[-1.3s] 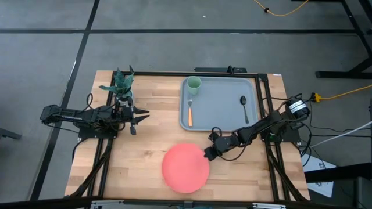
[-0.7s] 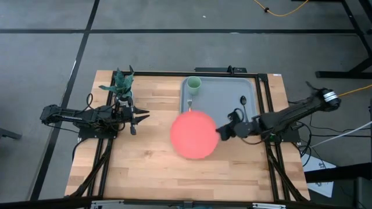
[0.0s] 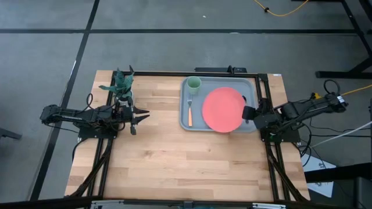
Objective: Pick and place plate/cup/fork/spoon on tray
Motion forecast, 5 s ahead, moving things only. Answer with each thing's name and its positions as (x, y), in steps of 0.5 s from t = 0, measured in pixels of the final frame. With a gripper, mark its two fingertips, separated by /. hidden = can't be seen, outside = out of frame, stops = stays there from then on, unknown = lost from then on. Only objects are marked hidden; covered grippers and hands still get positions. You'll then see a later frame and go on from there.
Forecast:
robot's right gripper: (245, 113)/(245, 113) (246, 111)/(246, 111) (245, 109)/(245, 109) (243, 107)/(244, 108) (242, 106)/(242, 106) (239, 106)/(242, 106) (227, 109)/(230, 107) (212, 132)/(211, 129) (225, 125)/(225, 122) (231, 119)/(231, 116) (233, 120)/(233, 117)

